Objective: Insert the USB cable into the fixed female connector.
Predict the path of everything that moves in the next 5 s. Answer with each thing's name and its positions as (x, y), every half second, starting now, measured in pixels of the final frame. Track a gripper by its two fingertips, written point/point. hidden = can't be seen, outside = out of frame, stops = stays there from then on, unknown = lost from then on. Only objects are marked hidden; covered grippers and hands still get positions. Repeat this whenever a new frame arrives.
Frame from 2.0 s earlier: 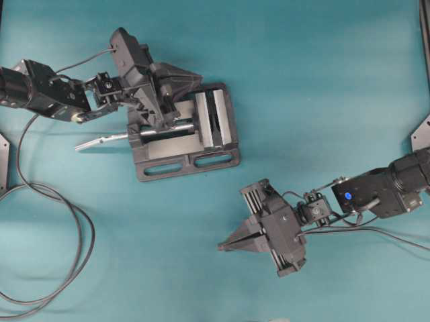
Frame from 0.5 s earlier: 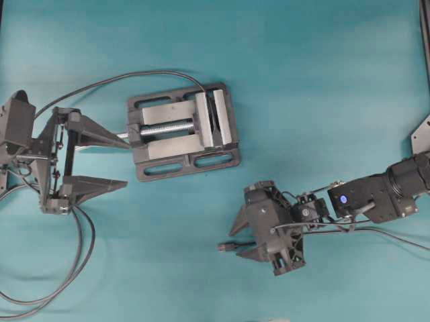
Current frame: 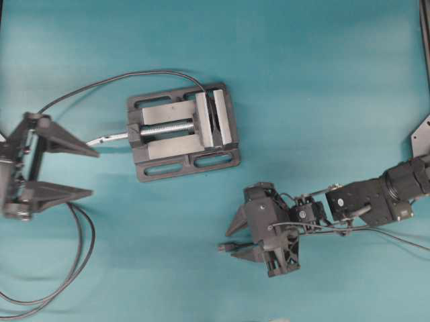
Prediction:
black USB cable plug: (228, 247) (226, 242) (227, 242) (227, 243) (226, 243) (225, 224) (228, 195) (238, 179) (238, 175) (234, 171) (229, 167)
robot's left gripper: (98, 150)/(90, 198) (66, 155)/(55, 201) (63, 158)/(53, 201) (61, 158)/(51, 200) (57, 154)/(44, 201) stops
robot's right gripper: (232, 254)/(225, 225) (236, 256)/(232, 236) (241, 261)/(238, 244) (242, 260)/(240, 248) (232, 257)/(231, 245) (227, 230)/(229, 218) (228, 197)/(236, 187) (237, 182)/(248, 176) (233, 176)/(244, 171) (231, 173)/(242, 168) (226, 170)/(238, 166)

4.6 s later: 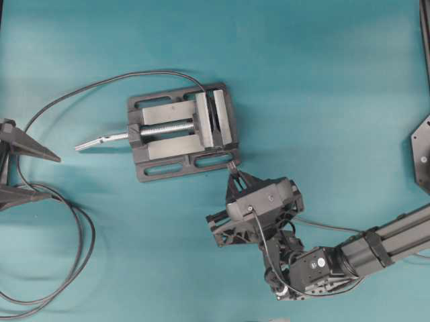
black USB cable plug: (234, 170) (228, 166) (222, 162) (220, 159) (220, 156) (220, 155) (219, 154) (220, 153) stops
robot's right gripper: (230, 173)/(242, 169) (225, 169)/(237, 165) (218, 163)/(230, 159) (216, 163)/(228, 160) (217, 158)/(229, 155) (216, 156)/(229, 154) (216, 156)/(228, 154) (219, 154)/(231, 152) (219, 151)/(231, 149) (219, 145)/(231, 143) (219, 137)/(231, 135)

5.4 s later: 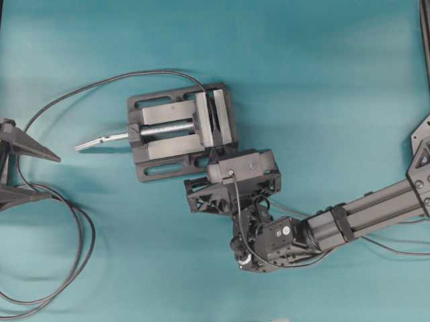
robot's right gripper: (219, 137)/(231, 135) (218, 137)/(231, 135) (218, 137)/(230, 134) (218, 136)/(230, 134) (218, 137)/(230, 135) (212, 140)/(238, 135) (212, 152)/(239, 145) (218, 168)/(244, 158) (234, 170)/(257, 151) (261, 146)/(276, 120) (312, 126)/(321, 100)

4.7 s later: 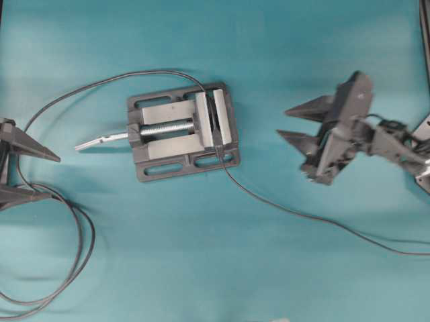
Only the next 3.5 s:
robot's right gripper: (277, 130)/(290, 105) (325, 127)/(332, 102) (360, 150)/(360, 125) (360, 151)/(360, 125) (363, 178)/(358, 152) (362, 177)/(358, 151) (364, 180)/(358, 155) (364, 181)/(358, 156)

